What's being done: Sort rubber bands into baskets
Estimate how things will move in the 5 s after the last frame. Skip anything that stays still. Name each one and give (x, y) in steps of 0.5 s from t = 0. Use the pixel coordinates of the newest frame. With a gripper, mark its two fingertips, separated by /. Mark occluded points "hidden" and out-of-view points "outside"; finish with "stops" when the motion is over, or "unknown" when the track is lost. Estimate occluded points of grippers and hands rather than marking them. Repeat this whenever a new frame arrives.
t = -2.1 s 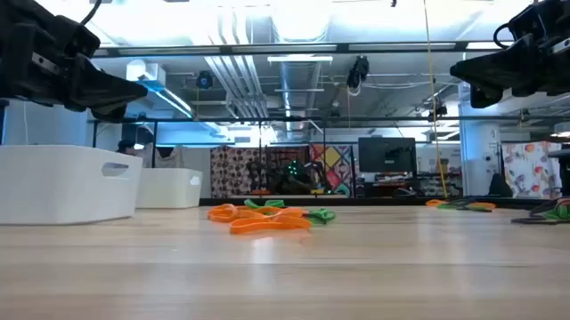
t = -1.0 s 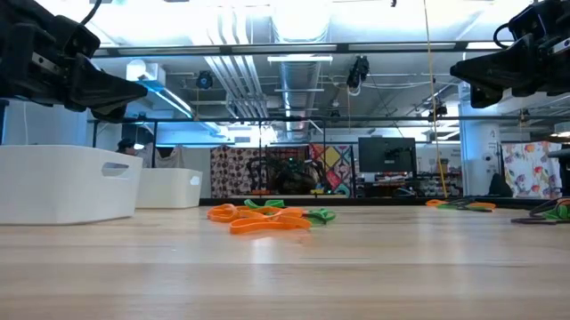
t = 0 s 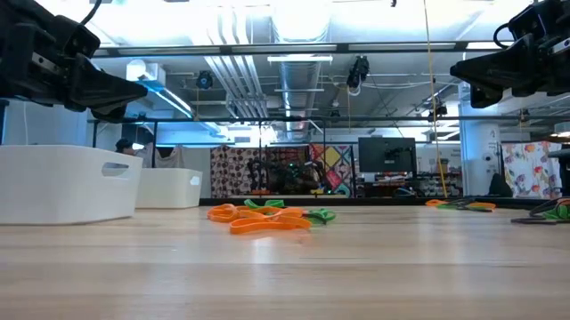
orange rubber band: (224, 213) (224, 213) (224, 213) (224, 213) (224, 213) (223, 213) (222, 207) (221, 182) hidden hidden hidden
robot's left gripper: (145, 94)/(145, 94) (147, 95)/(146, 95) (150, 32)/(150, 32) (200, 50)/(200, 50) (208, 145)/(218, 137) (208, 197)/(223, 194) (207, 220)/(215, 220) (221, 200)/(221, 200) (115, 97)/(115, 97) (39, 178)/(39, 178) (24, 194)/(25, 195)

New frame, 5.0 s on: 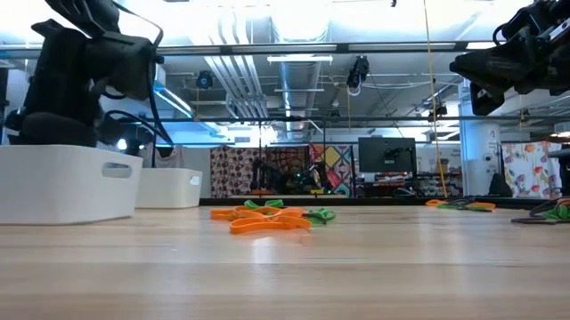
orange rubber band: (231, 213) (231, 213) (231, 213) (231, 213) (231, 213) (230, 213) (228, 205) (174, 154) (104, 92) hidden hidden
robot's left gripper: (24, 194)/(25, 195) (44, 141)/(37, 140) (164, 99)/(169, 82) (246, 168)/(251, 156) (243, 186)/(244, 183) (223, 222)/(224, 224) (233, 219)/(233, 219) (200, 112)/(200, 112) (103, 92)/(103, 92) (52, 179)/(52, 179) (42, 198)/(42, 198)

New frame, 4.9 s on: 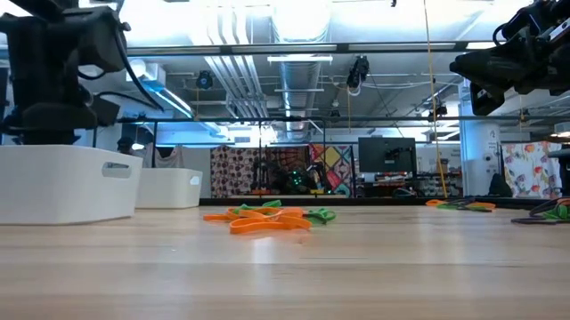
orange rubber band: (234, 216) (234, 216) (234, 216) (234, 216) (234, 216) (234, 216) (227, 215) (165, 143) (69, 131) hidden hidden
orange rubber band: (260, 212) (260, 212) (260, 212) (260, 212) (260, 212) (260, 212) (256, 213) (248, 213) stops
green rubber band: (249, 211) (249, 211) (249, 211) (249, 211) (249, 211) (249, 211) (244, 213) (223, 216) (218, 217) stops
robot's left gripper: (50, 192)/(50, 192) (39, 207)/(39, 207) (39, 163)/(47, 166) (201, 82)/(210, 51) (214, 152)/(220, 139) (215, 210)/(213, 213) (210, 224)/(210, 225) (155, 124)/(155, 124) (44, 113)/(44, 113) (19, 196)/(19, 196) (37, 161)/(41, 163)

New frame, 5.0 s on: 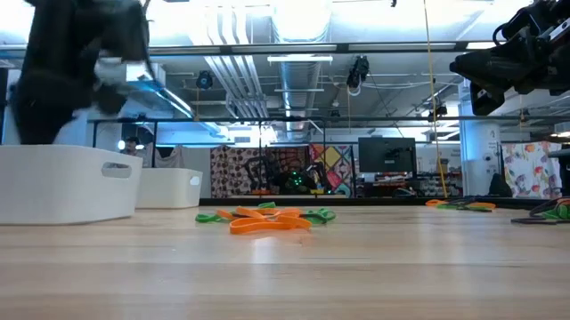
robot's left gripper: (37, 161)/(41, 163) (221, 114)/(223, 97) (210, 204)/(211, 204) (215, 217)/(217, 217) (226, 212)/(227, 211) (226, 212)/(229, 208) (239, 210)/(244, 203) (236, 210)/(243, 204) (234, 213)/(242, 207) (228, 210)/(235, 206) (231, 210)/(232, 209)

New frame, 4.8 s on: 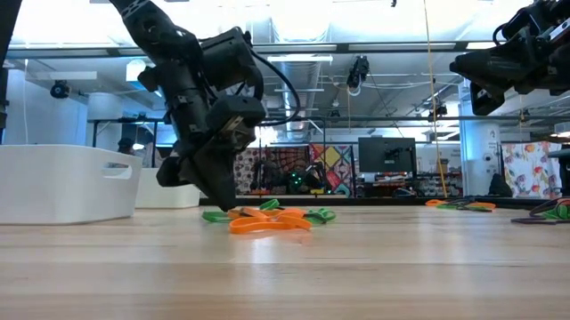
orange rubber band: (248, 213) (247, 214) (247, 214) (243, 213) (243, 214) (228, 201) (209, 160) (179, 83) hidden hidden hidden
green rubber band: (224, 216) (224, 217) (222, 217) (220, 217) (219, 218) (213, 215) (202, 212) (196, 214) stops
green rubber band: (265, 207) (265, 207) (265, 207) (261, 208) (260, 209) (254, 207) (247, 207) (247, 213) stops
robot's left gripper: (231, 209)/(232, 208) (226, 218)/(233, 214) (233, 216)/(233, 216) (228, 210)/(228, 210) (224, 221)/(228, 220) (207, 227)/(207, 227) (216, 135)/(216, 135) (155, 76)/(155, 76) (60, 160)/(60, 160) (42, 183)/(43, 185) (159, 97)/(167, 90)

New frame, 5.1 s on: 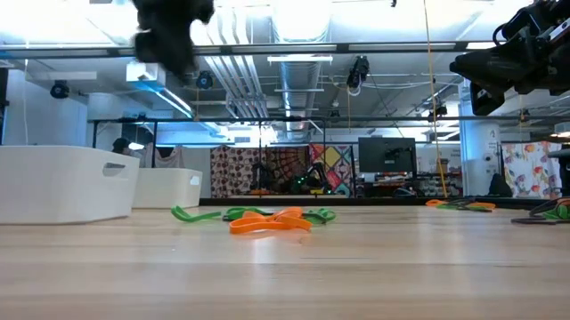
orange rubber band: (273, 214) (273, 214) (273, 214) (273, 214) (222, 176) (157, 130) (93, 84) hidden hidden hidden hidden
robot's left gripper: (194, 81)/(201, 68) (247, 121)/(237, 111) (262, 196)/(254, 197) (255, 221)/(246, 225) (246, 231)/(245, 231) (203, 115)/(203, 115) (83, 77)/(83, 77) (29, 139)/(29, 139) (36, 194)/(36, 194) (62, 149)/(62, 146) (219, 34)/(226, 14)

